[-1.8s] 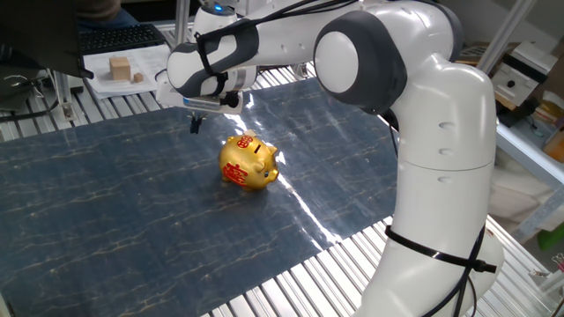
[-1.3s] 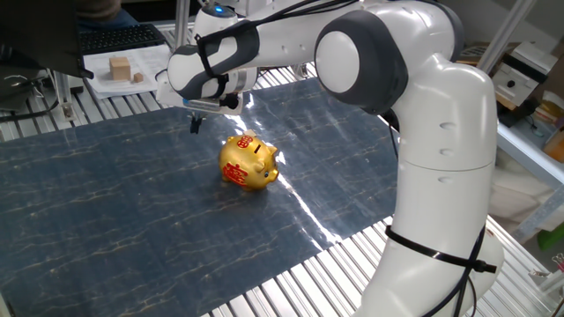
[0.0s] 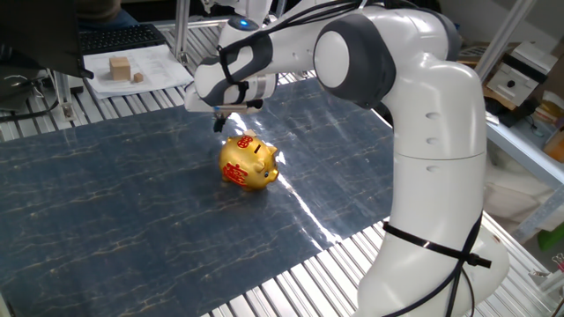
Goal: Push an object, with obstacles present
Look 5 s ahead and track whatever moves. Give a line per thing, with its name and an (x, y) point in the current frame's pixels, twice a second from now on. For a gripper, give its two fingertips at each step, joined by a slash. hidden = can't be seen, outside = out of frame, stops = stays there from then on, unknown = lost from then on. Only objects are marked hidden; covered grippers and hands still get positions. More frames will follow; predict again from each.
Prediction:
small wooden block: (250, 137) (250, 137) (250, 137) (250, 137) (250, 137) (250, 137) (250, 137) (250, 137) (251, 138) (257, 143) (264, 148)
robot gripper: (216, 131)/(219, 131) (223, 131)/(226, 131) (230, 131)/(234, 131) (235, 132)/(239, 132) (236, 132)/(240, 132) (236, 132)/(240, 132) (236, 132)/(240, 132) (236, 132)/(240, 132) (238, 133)/(241, 133) (245, 135)/(249, 136) (253, 138)/(256, 139)

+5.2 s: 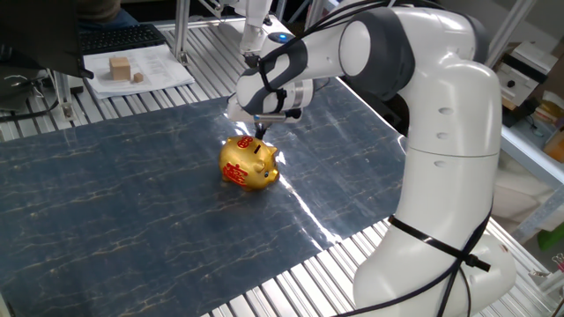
small wooden block: (267, 150) (267, 150) (267, 150) (267, 150) (267, 150) (267, 150) (270, 151) (278, 156) stops
robot gripper: (256, 140)/(260, 141) (252, 137)/(256, 137) (248, 135)/(251, 136) (246, 135)/(249, 136) (245, 136)/(248, 137) (249, 138)/(253, 139) (258, 141)/(261, 142) (268, 145)/(271, 146) (267, 131)/(272, 132) (272, 116)/(276, 117) (272, 110)/(276, 109)

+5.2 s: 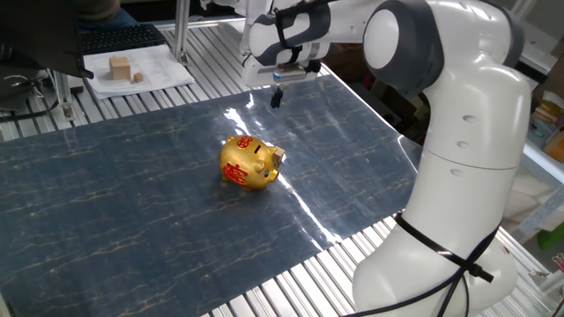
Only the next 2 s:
robot gripper: (272, 107)/(277, 107) (271, 107)/(275, 107) (263, 108)/(268, 108) (254, 110)/(258, 110) (248, 111)/(253, 111)

